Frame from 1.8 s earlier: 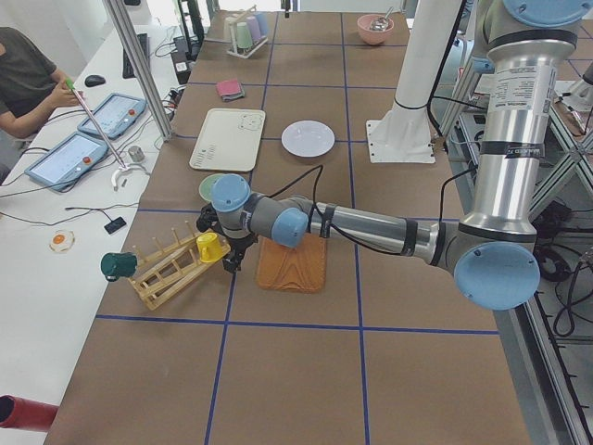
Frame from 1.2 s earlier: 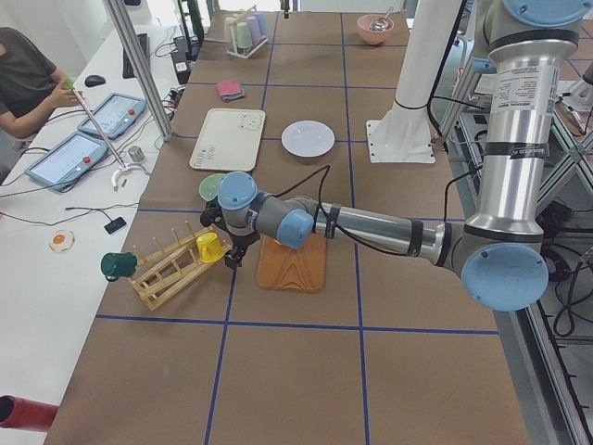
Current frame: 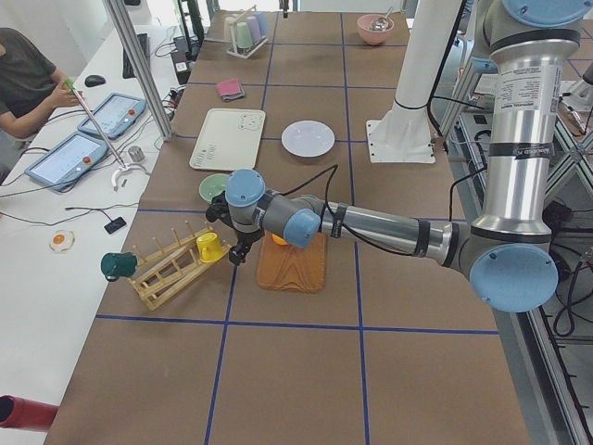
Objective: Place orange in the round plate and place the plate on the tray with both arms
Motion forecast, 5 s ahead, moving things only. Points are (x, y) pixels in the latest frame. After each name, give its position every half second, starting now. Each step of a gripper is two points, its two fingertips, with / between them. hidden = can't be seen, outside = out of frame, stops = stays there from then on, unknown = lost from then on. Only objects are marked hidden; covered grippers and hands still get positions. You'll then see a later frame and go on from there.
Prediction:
orange: (284, 234) (284, 234) (284, 234) (284, 234) (284, 234) (284, 234) (284, 234) (284, 234) (284, 234) (284, 234) (287, 212)
robot's left gripper: (242, 260)/(260, 236) (240, 258)/(259, 234) (239, 259)/(257, 236) (237, 281)/(258, 260) (239, 278)/(259, 257) (247, 251)/(264, 231) (262, 236)/(277, 217) (268, 238)/(282, 220) (272, 241)/(286, 224) (275, 242)/(289, 225) (278, 242)/(292, 226)
robot's right gripper: (285, 21)/(281, 13) (285, 22)/(280, 14) (290, 23)/(284, 16) (291, 24)/(285, 17) (292, 31)/(286, 24) (294, 37)/(287, 31) (298, 43)/(290, 37) (299, 48)/(292, 42) stops

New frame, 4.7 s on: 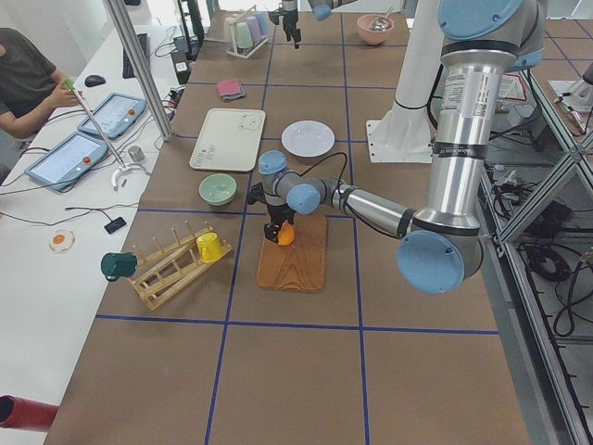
orange: (284, 234) (289, 201) (294, 168) (299, 142) (303, 139) (308, 135) (308, 137) (308, 138) hidden hidden hidden
robot's left gripper: (276, 242)/(290, 225) (279, 241)/(291, 226) (279, 199)/(288, 184) (296, 144)/(302, 131) (304, 136)/(309, 125) (306, 142)/(312, 132) (305, 146)/(311, 134) (303, 139)/(310, 125) (289, 156)/(300, 140) (269, 179)/(282, 163) (264, 182)/(278, 166)
robot's right gripper: (297, 51)/(289, 44) (296, 52)/(289, 46) (295, 53)/(287, 46) (294, 56)/(286, 50) (292, 58)/(283, 52) (291, 59)/(282, 52) (291, 59)/(282, 52) (289, 60)/(280, 53) (297, 85)/(290, 78) (301, 107)/(299, 104) (297, 107)/(300, 113)

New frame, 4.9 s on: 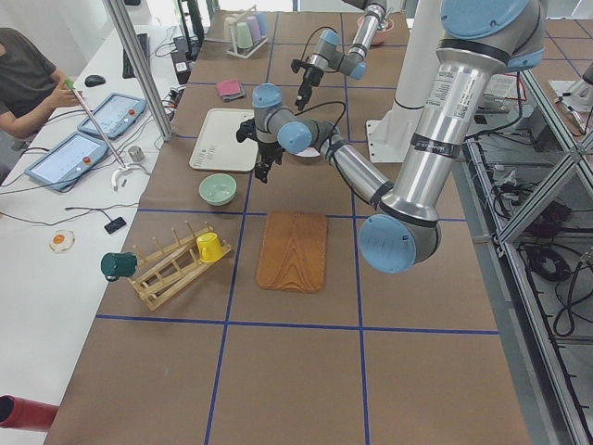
white round plate: (308, 138) (308, 138) (308, 138) (308, 138) (308, 138) (304, 134) (299, 130) (293, 126) (269, 128) (245, 131) (224, 133)
robot's right gripper: (297, 108)/(300, 112) (292, 104)/(298, 113) (294, 107)/(302, 116) (304, 112)/(311, 120) (308, 120)/(313, 126) (308, 124)/(311, 128) (306, 124)/(306, 124) (295, 113)/(295, 113) (274, 107)/(274, 107) (251, 113)/(251, 113) (239, 118)/(240, 119)

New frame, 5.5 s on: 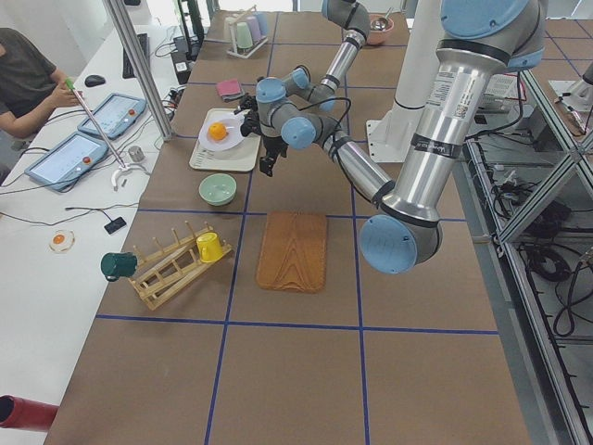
robot's left gripper: (270, 176)/(283, 158) (270, 176)/(283, 158) (269, 178)/(282, 160) (258, 187)/(274, 171) (237, 214)/(258, 200) (232, 237)/(256, 221) (234, 259)/(258, 239) (239, 266)/(260, 244) (239, 264)/(260, 242) stops
robot's right gripper: (236, 116)/(240, 121) (252, 102)/(261, 115) (272, 100)/(277, 108) (266, 91)/(266, 89) (263, 63)/(257, 56) (280, 34)/(271, 26) (292, 25)/(282, 18) stops

